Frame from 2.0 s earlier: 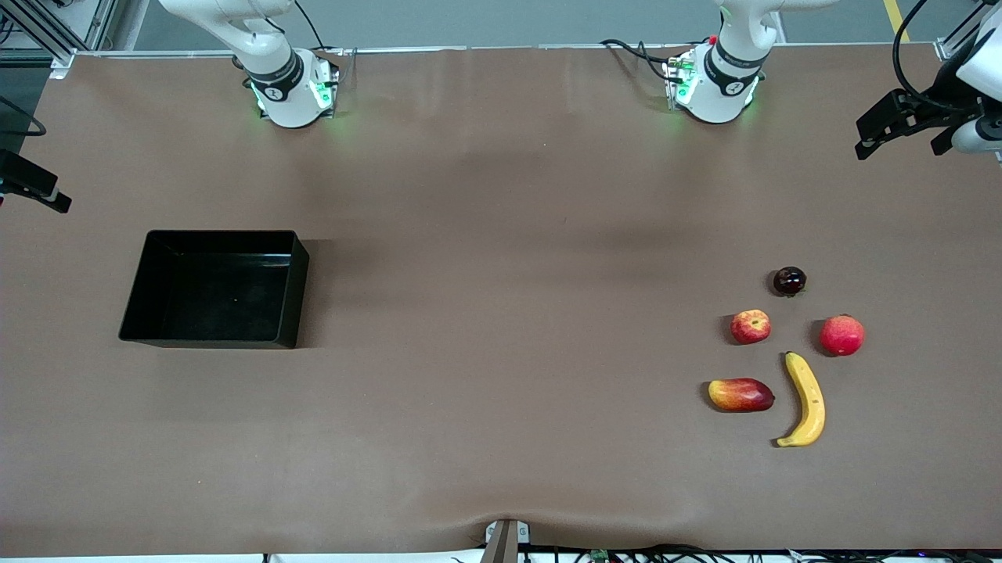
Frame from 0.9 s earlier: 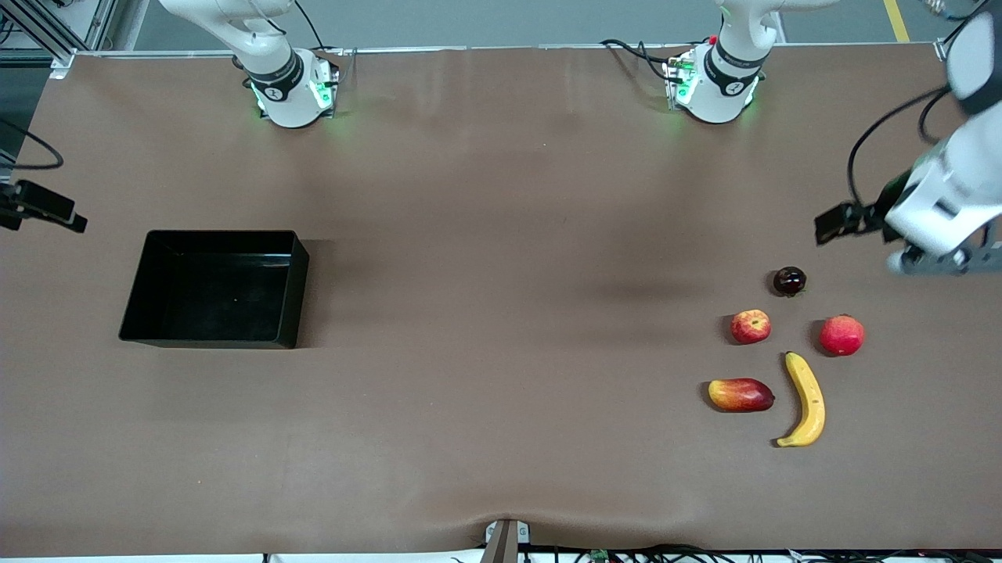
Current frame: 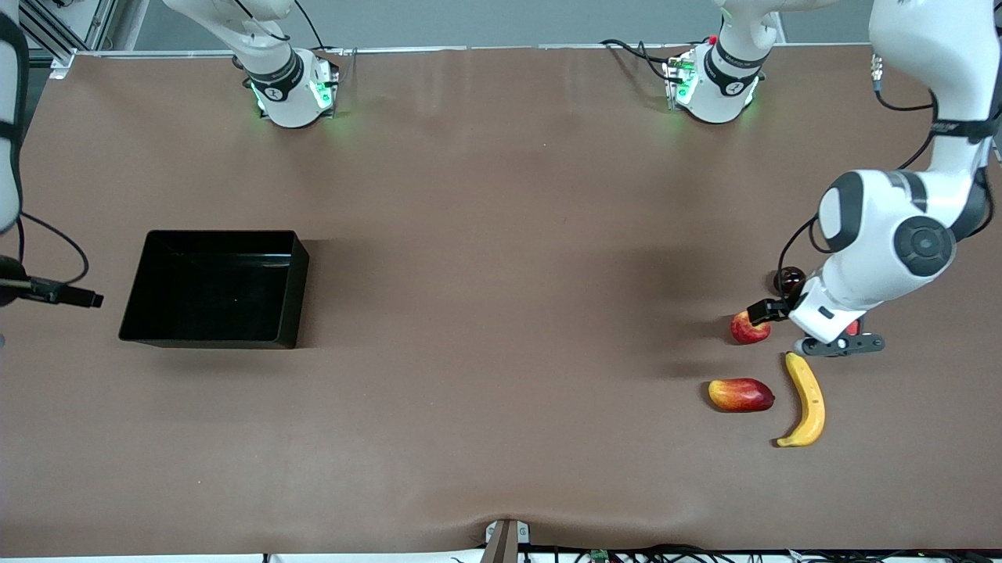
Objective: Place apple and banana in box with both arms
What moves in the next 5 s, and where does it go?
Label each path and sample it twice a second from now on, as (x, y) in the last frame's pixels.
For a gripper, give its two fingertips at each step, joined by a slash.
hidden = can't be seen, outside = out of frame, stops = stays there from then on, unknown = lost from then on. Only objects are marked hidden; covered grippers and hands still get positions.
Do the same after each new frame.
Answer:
black box: (215, 289) (215, 289) (215, 289) (215, 289) (218, 272) (253, 260) (321, 257) (420, 276) (493, 281) (530, 294) (545, 299)
red-yellow apple: (750, 327) (750, 327) (750, 327) (755, 338) (761, 322) (758, 307) (748, 288) (694, 274) (645, 267) (587, 267) hidden
robot's left gripper: (755, 322)/(801, 319) (739, 331)/(781, 326) (735, 331)/(766, 328) (738, 342)/(768, 338) (744, 327)/(776, 322) (736, 314)/(770, 309) (730, 289)/(767, 284) (678, 277)/(715, 270) (627, 267)/(663, 261) (571, 268)/(604, 259) (564, 278)/(593, 269)
robot's right gripper: (46, 290)/(96, 300) (49, 298)/(92, 306) (99, 299)/(136, 300) (143, 293)/(150, 292) (150, 283)/(151, 282) (178, 273)/(180, 273) (248, 280)/(250, 279) (338, 290)/(340, 290) (421, 293)/(423, 292) (457, 296)/(459, 296) (471, 297)/(483, 298)

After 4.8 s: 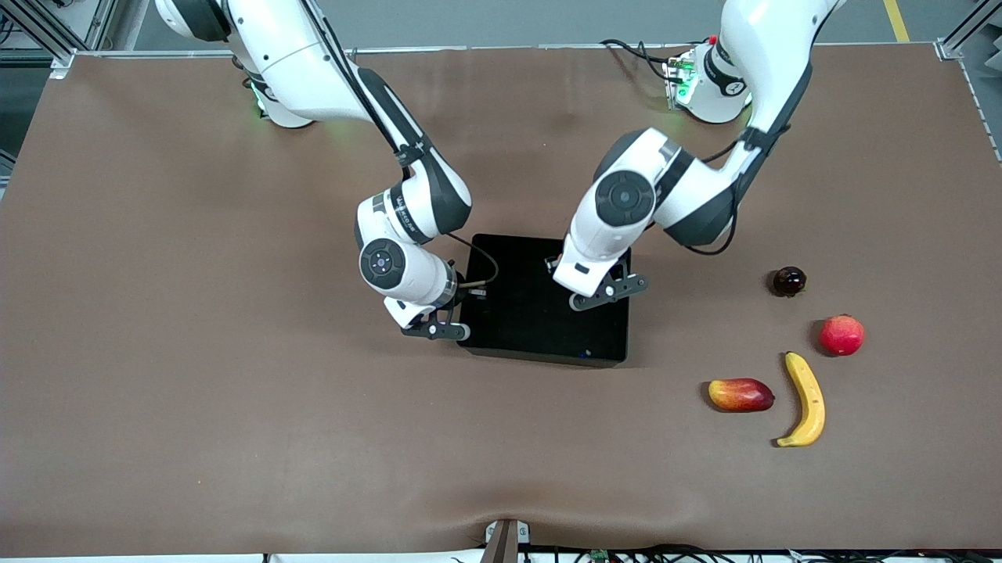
yellow banana: (806, 400) (806, 400) (806, 400) (806, 400) (806, 400) (806, 400) (806, 400) (814, 405) (830, 397) (734, 343) (594, 300)
robot's left gripper: (559, 275)/(589, 265) (572, 277)/(600, 268) (576, 281)/(605, 271) (598, 308)/(641, 289) (711, 344)/(760, 328) (784, 382)/(834, 378) (806, 402)/(846, 402) (807, 409)/(823, 408) (825, 403)/(843, 402) (731, 348)/(750, 348) (585, 301)/(602, 297)
robot's right gripper: (470, 299)/(473, 299) (454, 294)/(487, 294) (383, 274)/(432, 276) (315, 260)/(369, 266) (189, 246)/(248, 248) (79, 258)/(147, 249) (47, 248)/(109, 229) (32, 236)/(97, 216) (27, 234)/(94, 215) (41, 233)/(109, 217) (27, 228)/(95, 220)

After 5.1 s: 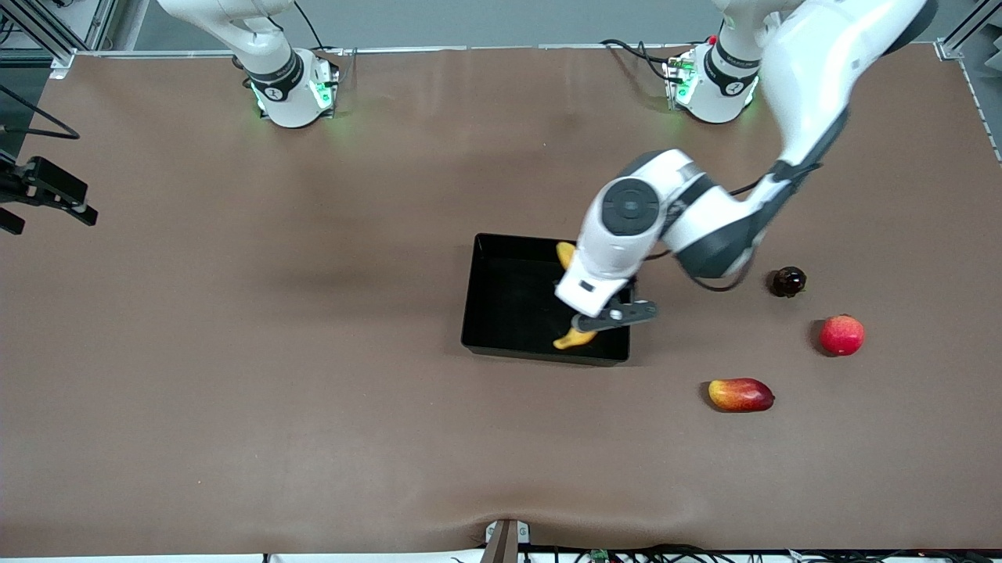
yellow banana: (579, 296) (534, 310) (518, 300) stops
robot's left gripper: (577, 300)/(594, 297) (531, 311)/(546, 307) (515, 305)/(530, 300) (512, 296)/(526, 291) (527, 327)/(564, 313) (642, 339)/(690, 317) (735, 307)/(794, 289) (815, 265)/(883, 256) (840, 219)/(907, 213) (835, 203)/(900, 197) (837, 200)/(902, 195)
robot's right gripper: (24, 228)/(92, 220) outside/(69, 220) (1, 228)/(69, 224) outside/(61, 224) outside/(65, 227) (9, 225)/(76, 221) stops

